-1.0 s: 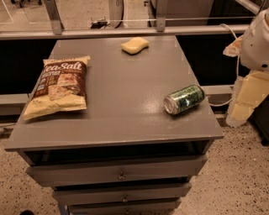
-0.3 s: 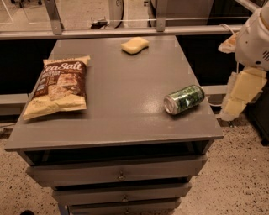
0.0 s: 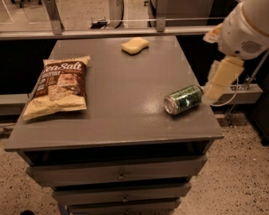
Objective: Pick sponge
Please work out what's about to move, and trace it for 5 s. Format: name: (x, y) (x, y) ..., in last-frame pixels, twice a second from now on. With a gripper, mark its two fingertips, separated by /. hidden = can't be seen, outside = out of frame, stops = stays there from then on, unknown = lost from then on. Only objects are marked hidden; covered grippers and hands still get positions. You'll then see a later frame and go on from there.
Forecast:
robot gripper: (207, 102)/(205, 39) (181, 82)/(186, 26) (156, 71)/(169, 23) (154, 69)/(168, 23) (146, 63)/(162, 26) (136, 56)/(154, 30) (131, 53)/(148, 33) (127, 54)/(144, 35) (126, 55)/(142, 36) (127, 53)/(138, 36) (128, 51)/(135, 37)

